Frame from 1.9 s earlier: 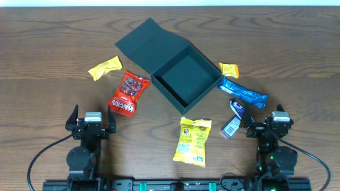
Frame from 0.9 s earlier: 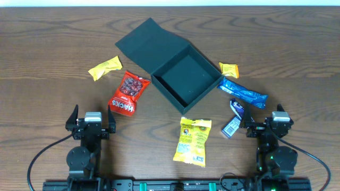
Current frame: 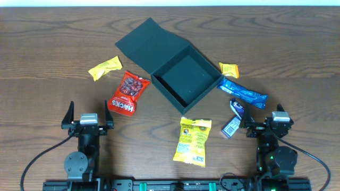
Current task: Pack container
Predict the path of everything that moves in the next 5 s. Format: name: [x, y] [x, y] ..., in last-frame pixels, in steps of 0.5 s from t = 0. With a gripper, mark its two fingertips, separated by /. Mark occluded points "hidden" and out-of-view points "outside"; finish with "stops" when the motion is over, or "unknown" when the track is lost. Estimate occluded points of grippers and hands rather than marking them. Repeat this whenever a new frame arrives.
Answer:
robot's left gripper: [73, 102]/[104, 101] [61, 94]/[95, 92] [85, 81]/[115, 81] [113, 103]/[136, 98] [116, 88]/[143, 95] [116, 78]/[139, 87] [119, 90]/[140, 98] [114, 88]/[134, 96] [117, 91]/[128, 95] [118, 92]/[125, 94] [117, 94]/[123, 96]

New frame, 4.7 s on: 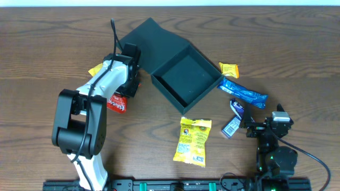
red Hacks candy bag: [124, 92] [125, 92] [156, 91] [179, 91] [189, 89] [184, 85] [185, 85] [184, 86] stops
robot's left gripper: [118, 92]/[125, 94] [119, 87]/[126, 91] [155, 82]/[159, 89] [180, 89]/[180, 95] [189, 87]/[187, 94] [182, 82]/[180, 88] [188, 79]/[185, 86] [193, 67]/[186, 90] [203, 48]/[204, 49] [200, 60]/[201, 60] [189, 56]/[189, 56]

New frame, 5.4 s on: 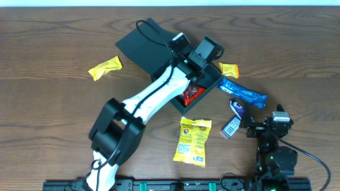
robot's left gripper: [192, 58]/[192, 57] [191, 73]/[191, 73] [189, 74]/[189, 74] [187, 78]/[187, 78] [182, 84]/[182, 84] [183, 78]/[184, 77] [168, 78]/[168, 78] [174, 88]/[174, 89] [189, 111]/[191, 112] [177, 117]/[193, 121] [157, 124]/[183, 128]

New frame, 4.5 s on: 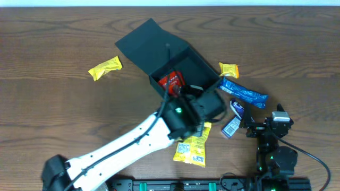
robot's left gripper: [177, 117]/[193, 121] [157, 124]/[183, 128] [143, 138]/[168, 145] [155, 138]/[178, 148] [174, 144]/[195, 155] [178, 138]/[201, 149] [185, 128]/[207, 140] [176, 119]/[198, 129] [182, 139]/[206, 145] [183, 143]/[208, 148] [182, 142]/[206, 145]

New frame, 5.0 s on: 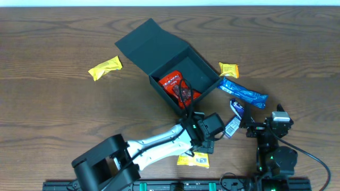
large yellow snack bag: [194, 143] [194, 142] [193, 142] [193, 141] [192, 139] [193, 135] [194, 114] [196, 84] [195, 70] [193, 73] [193, 75]
robot's left gripper: [182, 142]/[206, 145] [182, 140]/[206, 144] [182, 140]/[205, 144] [186, 140]/[201, 143] [185, 141]/[196, 143] [185, 137]/[195, 139] [190, 125]/[199, 126] [189, 88]/[197, 87] [184, 75]/[191, 71] [186, 77]/[194, 73] [176, 77]/[190, 70]

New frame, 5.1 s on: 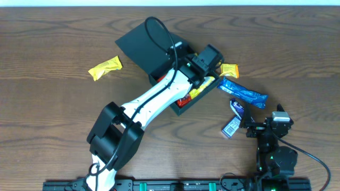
red Hacks candy bag: [177, 89] [177, 89] [177, 89] [177, 89] [177, 89] [177, 89] [177, 89] [177, 89] [177, 89] [176, 88] [169, 87]
robot's left gripper: [177, 73]/[191, 65] [192, 66]/[193, 66] [197, 72]/[197, 71] [197, 77]/[198, 77] [190, 87]/[191, 87] [183, 95]/[184, 95] [176, 91]/[176, 91] [177, 92]/[177, 92] [169, 84]/[169, 84] [151, 74]/[151, 74] [141, 62]/[142, 62]

